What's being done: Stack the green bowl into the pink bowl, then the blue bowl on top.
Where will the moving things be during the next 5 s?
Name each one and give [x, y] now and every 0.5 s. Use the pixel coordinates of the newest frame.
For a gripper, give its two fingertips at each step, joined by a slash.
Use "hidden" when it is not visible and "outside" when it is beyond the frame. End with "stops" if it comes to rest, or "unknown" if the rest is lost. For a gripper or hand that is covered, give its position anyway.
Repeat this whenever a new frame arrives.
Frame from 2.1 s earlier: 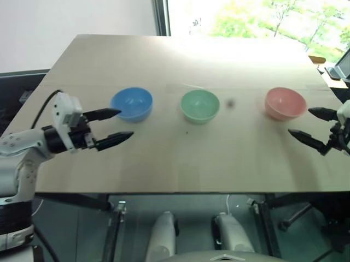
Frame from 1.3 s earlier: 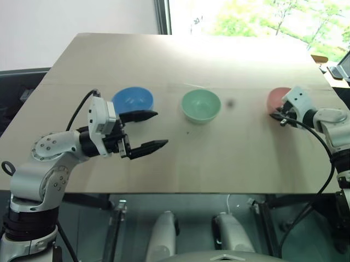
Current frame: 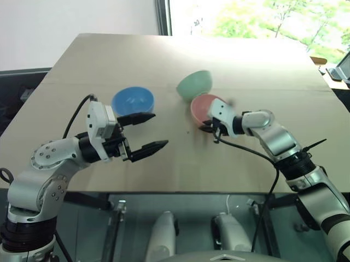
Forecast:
pink bowl: [209, 111] [227, 115] [243, 117] [250, 117] stops
green bowl: [195, 86] [202, 92] [207, 97] [208, 98] [208, 98] [207, 97] [206, 95] [212, 96] [229, 105] [247, 114] [248, 114]
left gripper: [156, 115]/[168, 141] [156, 114]/[169, 140] [157, 113]/[170, 138] [156, 112]/[170, 138] [157, 117]/[170, 142] [153, 121]/[166, 146] [146, 124]/[160, 149] [144, 122]/[159, 146] [143, 115]/[159, 138] [143, 109]/[159, 130] [133, 106]/[146, 123]
right gripper: [203, 122]/[199, 128] [221, 126]/[217, 132] [236, 128]/[232, 134] [242, 127]/[238, 133] [238, 123]/[231, 138] [224, 115]/[218, 132] [205, 108]/[201, 116] [205, 103]/[200, 111] [222, 100]/[214, 116] [240, 97]/[227, 121] [227, 97]/[215, 124]

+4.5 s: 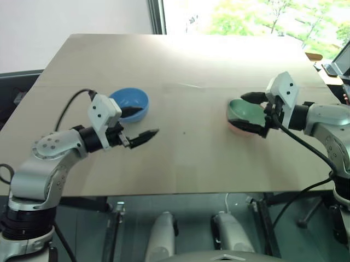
pink bowl: [246, 118] [247, 118] [248, 117] [252, 118] [254, 120] [256, 120] [255, 120] [255, 120] [255, 120] [251, 119] [250, 118]
green bowl: [247, 114] [248, 114] [250, 114] [253, 115] [256, 117] [258, 117] [257, 117] [257, 117] [257, 117] [253, 116] [252, 115]
blue bowl: [128, 105] [129, 103] [130, 101] [174, 89] [240, 71] [261, 88] [275, 86] [277, 83] [275, 85] [260, 102] [254, 111]
left gripper: [143, 109]/[159, 130] [133, 106]/[146, 123] [135, 106]/[142, 118] [173, 98]/[179, 109] [230, 85]/[234, 96] [249, 100]/[247, 111] [261, 98]/[259, 110] [264, 97]/[261, 109] [262, 97]/[260, 110] [243, 84]/[239, 111] [202, 92]/[209, 115]
right gripper: [240, 97]/[227, 121] [227, 97]/[215, 124] [221, 98]/[209, 126] [251, 104]/[234, 128] [299, 115]/[272, 133] [317, 133]/[288, 145] [317, 143]/[289, 157] [327, 128]/[296, 142] [326, 123]/[295, 139] [320, 122]/[291, 139] [316, 121]/[291, 138]

